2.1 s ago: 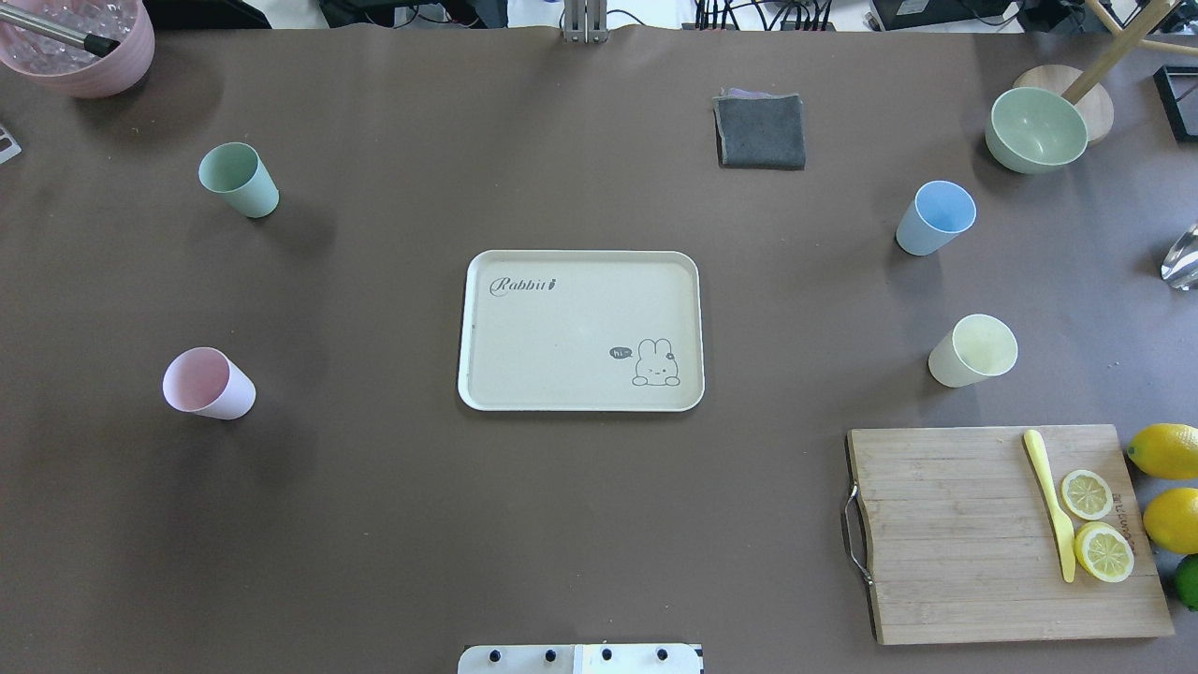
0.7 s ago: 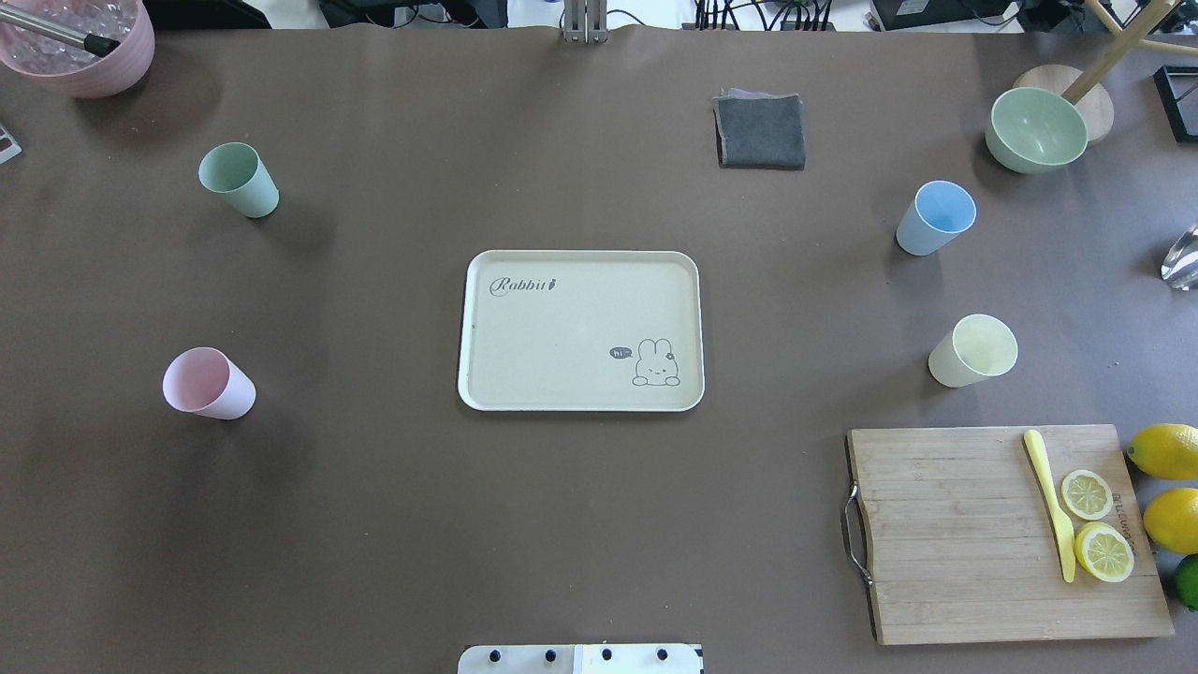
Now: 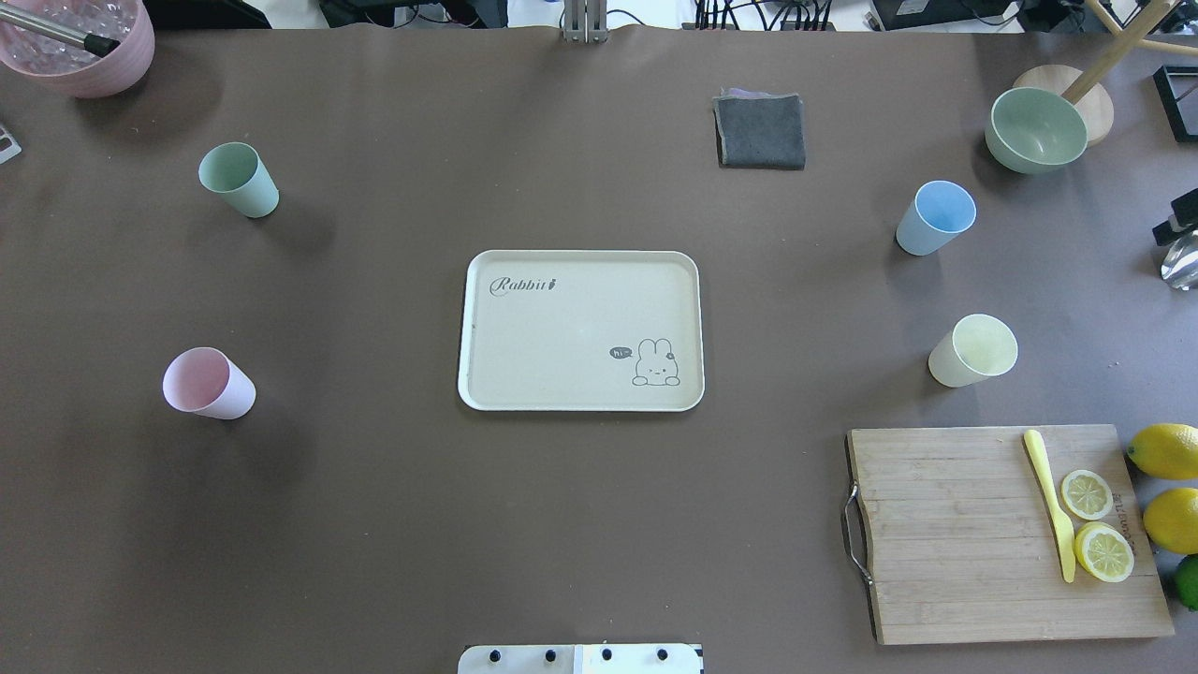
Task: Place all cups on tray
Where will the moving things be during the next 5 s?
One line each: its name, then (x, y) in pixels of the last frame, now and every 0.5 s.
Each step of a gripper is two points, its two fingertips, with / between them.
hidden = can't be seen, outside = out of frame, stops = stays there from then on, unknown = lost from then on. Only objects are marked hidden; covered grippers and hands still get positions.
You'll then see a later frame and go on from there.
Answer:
pale yellow cup: (973, 350) (973, 350) (973, 350) (973, 350) (950, 338) (858, 303) (735, 309) (682, 335) (669, 346) stops
pink cup: (208, 382) (208, 382) (208, 382) (208, 382) (208, 382) (208, 382) (208, 382) (208, 382) (252, 372) (373, 350) (494, 328)
robot's left gripper: outside outside outside outside outside outside/(68, 259) (91, 336)/(155, 334) (153, 374)/(195, 375) (203, 370)/(205, 370) (344, 298)/(346, 298) (460, 328)/(462, 328)
robot's right gripper: (1155, 240)/outside (1002, 278)/(1067, 279) (970, 316)/(1024, 317) (987, 338)/(1027, 337) (991, 349)/(994, 349) (881, 302)/(883, 302) (744, 315)/(746, 316) (699, 342)/(701, 342) (690, 344)/(697, 344) (732, 275)/(790, 282) (888, 220)/(956, 216)

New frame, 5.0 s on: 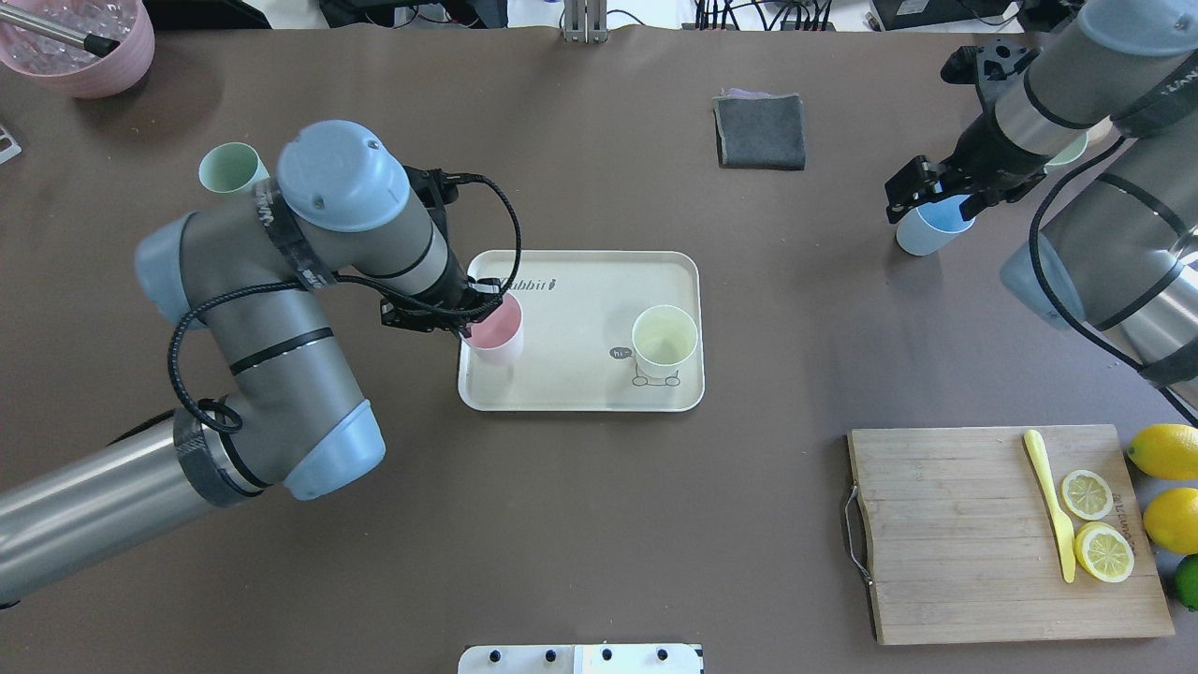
pink cup: (494, 328) (507, 334) (517, 339) stops
blue cup: (936, 217) (936, 217) (936, 217) (915, 216) (862, 217) (732, 227) (659, 265) (641, 287) stops
green cup: (238, 180) (238, 180) (238, 180) (238, 180) (238, 180) (238, 179) (242, 174) (242, 172) (274, 168) (312, 163) (391, 174)
robot's left gripper: (460, 328)/(462, 328) (492, 343)/(495, 342) (468, 335)/(532, 324) (372, 288)/(444, 284) (201, 213)/(274, 223) (152, 185)/(220, 193) (154, 170)/(220, 175) (158, 160)/(221, 163) (174, 169)/(220, 171) (227, 158)/(229, 158) (365, 172)/(367, 171)
robot's right gripper: (888, 220)/(956, 216) (932, 213)/(1000, 211) (951, 211)/(1018, 211) (960, 218)/(1000, 219) (891, 219)/(894, 219) (750, 236)/(752, 237) (684, 279)/(686, 279) (667, 299)/(670, 300) (660, 301)/(672, 304) (677, 254)/(734, 269) (755, 228)/(824, 243)

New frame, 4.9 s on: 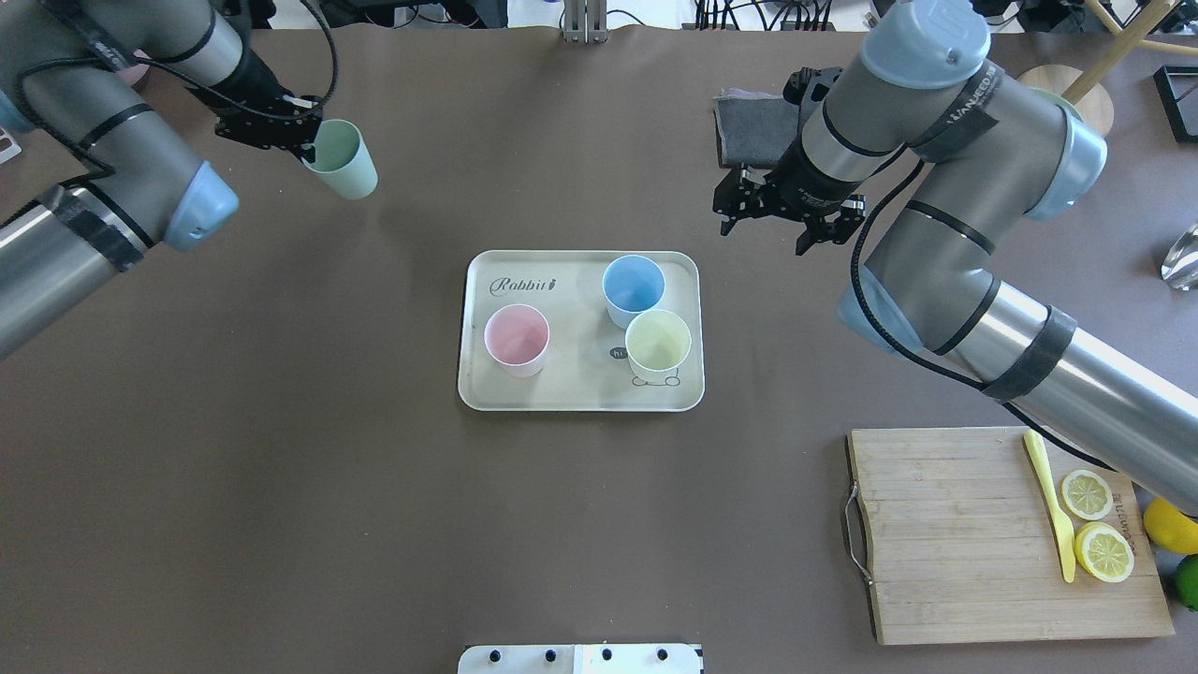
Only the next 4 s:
green cup: (339, 159) (490, 227) (538, 275) stops
robot's left gripper: (313, 158)/(315, 157) (474, 226)/(475, 226) (514, 280)/(516, 280) (491, 264)/(530, 261) (291, 188)/(368, 199) outside/(31, 167) outside outside outside
robot's right gripper: (727, 233)/(795, 250) (831, 220)/(900, 231) (886, 214)/(956, 225) (905, 208)/(976, 222) (1014, 196)/(1087, 206) (1176, 205)/outside outside outside outside

